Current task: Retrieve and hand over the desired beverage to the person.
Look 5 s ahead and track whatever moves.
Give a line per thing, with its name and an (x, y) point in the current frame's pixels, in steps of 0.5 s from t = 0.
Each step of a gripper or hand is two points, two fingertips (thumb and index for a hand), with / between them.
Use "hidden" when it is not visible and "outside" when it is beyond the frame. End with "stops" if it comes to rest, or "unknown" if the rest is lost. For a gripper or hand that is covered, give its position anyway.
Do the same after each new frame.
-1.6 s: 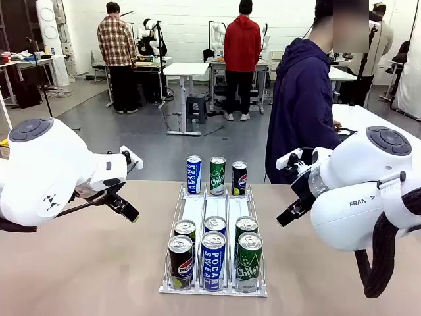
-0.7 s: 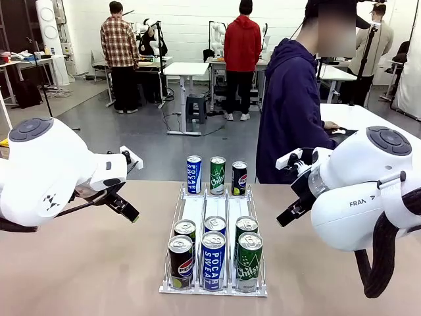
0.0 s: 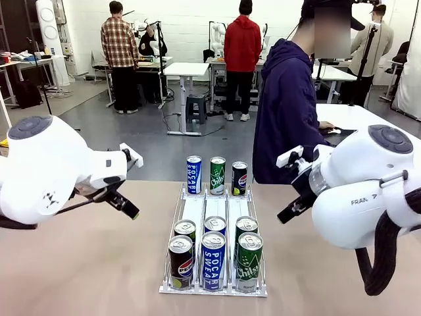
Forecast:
black serving tray: (358, 145) (358, 145) (358, 145) (357, 143) (354, 139) (352, 136) (345, 136) (325, 132) (290, 128) (241, 127) (221, 124)
hand on the left: outside outside (373, 157)/(368, 162) (368, 153)/(364, 159) (361, 145)/(358, 152) (353, 140)/(350, 147) (329, 139)/(324, 145) (290, 130)/(286, 135) (249, 122)/(247, 127) (199, 116)/(200, 122) (179, 116)/(179, 122)
hand on the right: (329, 128)/(335, 128) (329, 128)/(335, 128) (329, 129)/(335, 129) (329, 127)/(335, 128) (332, 124)/(338, 124) (337, 121)/(343, 121) (346, 121)/(351, 124) (343, 121)/(346, 125) (323, 122)/(322, 127) (284, 125)/(281, 131) (267, 122)/(264, 128)
robot's left gripper: (135, 218)/(115, 203) (129, 135)/(106, 119) (129, 124)/(105, 108) (94, 100)/(85, 106) (45, 84)/(36, 100) stops
robot's right gripper: (304, 207)/(281, 222) (341, 129)/(311, 145) (347, 116)/(316, 132) (370, 119)/(355, 116) outside stops

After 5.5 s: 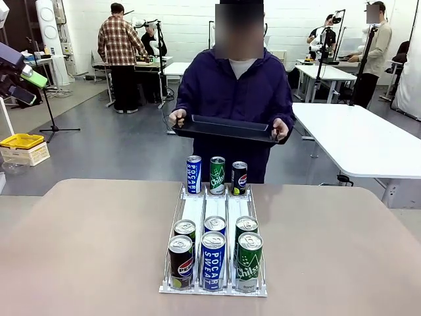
black serving tray: (226, 130) (220, 132) (218, 133) stops
black Pepsi can: (239, 178) (239, 178) (239, 178) (239, 178) (239, 178) (239, 178) (239, 178) (239, 177) (239, 163) (243, 126) (244, 122)
hand on the left: (181, 119)/(180, 126) (172, 119)/(173, 127) (169, 120)/(170, 128) (169, 121)/(169, 130) (168, 123)/(169, 133) (174, 125)/(173, 133) stops
hand on the right: (277, 126)/(274, 134) (271, 126)/(268, 135) (268, 127)/(266, 135) (267, 127)/(265, 135) (265, 128)/(264, 135) (264, 125)/(266, 132) (253, 134)/(258, 142) (235, 163)/(237, 170) (236, 148)/(237, 155) (240, 106)/(238, 114) (240, 101)/(239, 109)

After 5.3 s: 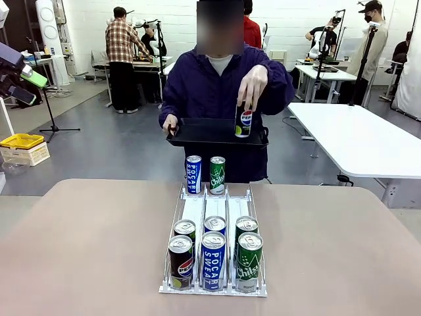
black serving tray: (217, 133) (218, 134) (217, 135) (215, 137) (214, 138) (213, 138) (216, 136) (222, 133) (225, 133) stops
black Pepsi can: (244, 120) (242, 159) (239, 176) stops
hand on the left: (174, 127)/(172, 134) (174, 128)/(172, 135) (172, 128)/(171, 135) (170, 130)/(169, 138) (168, 131)/(167, 139) (167, 130)/(166, 138) (170, 128)/(169, 136) (176, 126)/(174, 135) outside (182, 121)/(180, 127) (182, 122)/(180, 128)
hand on the right: (241, 98)/(239, 106) (238, 142)/(238, 150) (236, 160)/(236, 168) (253, 143)/(257, 154) (257, 138)/(262, 149) (256, 136)/(263, 146) (259, 134)/(267, 144) (266, 129)/(273, 139) (271, 127)/(270, 136) stops
robot's left gripper: (45, 87)/(35, 101) (45, 87)/(34, 101) (45, 87)/(34, 101) (44, 87)/(34, 101) (106, 143)/(92, 136) (152, 208)/(122, 189) (161, 210)/(126, 194) (162, 212)/(127, 196) (172, 236)/(125, 230) (183, 258)/(139, 255) (191, 254)/(151, 252)

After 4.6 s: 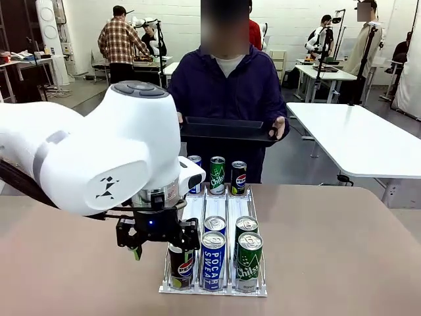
black serving tray: (228, 131) (228, 132) (227, 132) (227, 132) (227, 132) (227, 132) (227, 132) (224, 132) (222, 133) (219, 135) (216, 139)
black Pepsi can: (181, 262) (181, 262) (181, 262) (181, 262) (180, 262) (180, 261) (180, 258) (176, 201) (180, 157) (191, 145) (199, 136)
black Pepsi can: (185, 244) (185, 244) (185, 244) (185, 244) (185, 244) (185, 244) (185, 246) (183, 256) (182, 262) stops
hand on the left: (182, 121)/(180, 127) (182, 122)/(180, 128) (182, 122)/(180, 128) (182, 122)/(180, 128) (182, 122)/(180, 128) (182, 122)/(180, 128) outside (174, 119)/(177, 128) (173, 119)/(174, 129) (170, 118)/(169, 131) (165, 120)/(163, 134)
robot's left gripper: (184, 259)/(141, 256) (193, 252)/(153, 251) (194, 247)/(156, 245) (194, 248)/(156, 246) (191, 249)/(161, 248) (184, 250)/(175, 249) (184, 249)/(175, 249) (186, 196)/(159, 192) (203, 123)/(177, 123) (212, 120)/(189, 119) (211, 120)/(187, 119)

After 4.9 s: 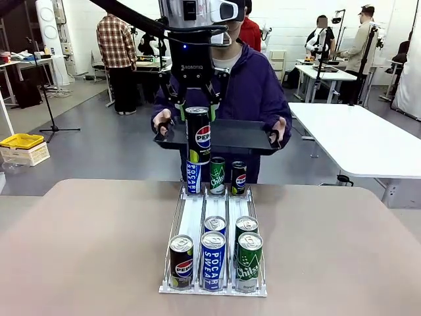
black serving tray: (217, 136) (213, 150) (210, 157) (211, 155) (216, 155) (217, 153) (218, 153) (219, 155) (220, 154) (221, 143) (219, 135)
black Pepsi can: (199, 136) (199, 136) (199, 136) (194, 131) (181, 123) (181, 125) (181, 133) (182, 139) (183, 139) (186, 129) (187, 122)
hand on the left: (167, 117)/(164, 132) (159, 129)/(156, 145) (155, 136)/(153, 151) (155, 134)/(153, 149) (159, 132)/(157, 147) (160, 130)/(158, 145) (161, 129)/(159, 144) (162, 130)/(161, 145) (164, 129)/(162, 144) (167, 120)/(166, 134) (170, 115)/(168, 127)
hand on the right: (274, 128)/(272, 139) (272, 137)/(271, 150) (270, 140)/(269, 155) (270, 139)/(270, 153) (277, 139)/(276, 153) (279, 138)/(277, 153) (279, 138)/(278, 153) (280, 139)/(279, 154) (281, 139)/(280, 152) (280, 131)/(278, 144) (273, 126)/(271, 137)
robot's left gripper: (211, 120)/(187, 119) (212, 120)/(188, 119) (211, 120)/(188, 119) (206, 117)/(184, 117) (191, 112)/(172, 111) (192, 114)/(173, 113) (191, 124)/(173, 123) (193, 125)/(171, 124) (197, 124)/(167, 122) (193, 96)/(161, 95) (150, 98)/(117, 97)

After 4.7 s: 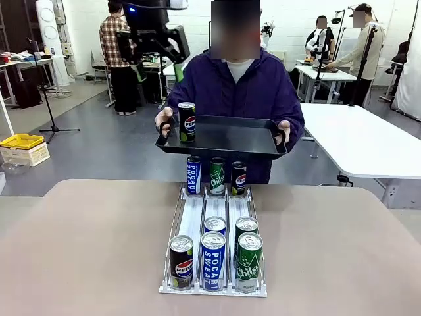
black Pepsi can: (187, 122) (186, 122) (187, 125) (189, 130) stops
blue Pocari Sweat can: (194, 174) (194, 174) (194, 174) (194, 174) (194, 174) (194, 174) (194, 174) (194, 174) (193, 161) (192, 127) (192, 120)
hand on the left: (169, 115)/(168, 128) (170, 116)/(169, 127) (172, 121)/(170, 130) (173, 128)/(171, 136) (172, 129)/(170, 136) (176, 125)/(172, 133) (189, 136)/(184, 143) (200, 157)/(195, 166) (196, 143)/(195, 152) (191, 107)/(194, 114) (190, 99)/(194, 106)
hand on the right: (280, 126)/(277, 139) (269, 125)/(267, 136) (262, 127)/(261, 138) (260, 132)/(262, 143) stops
robot's left gripper: (179, 82)/(145, 81) (133, 111)/(100, 109) (122, 117)/(88, 113) (124, 118)/(90, 114) (124, 117)/(90, 114) (76, 102)/(53, 104) (17, 121)/(6, 126) stops

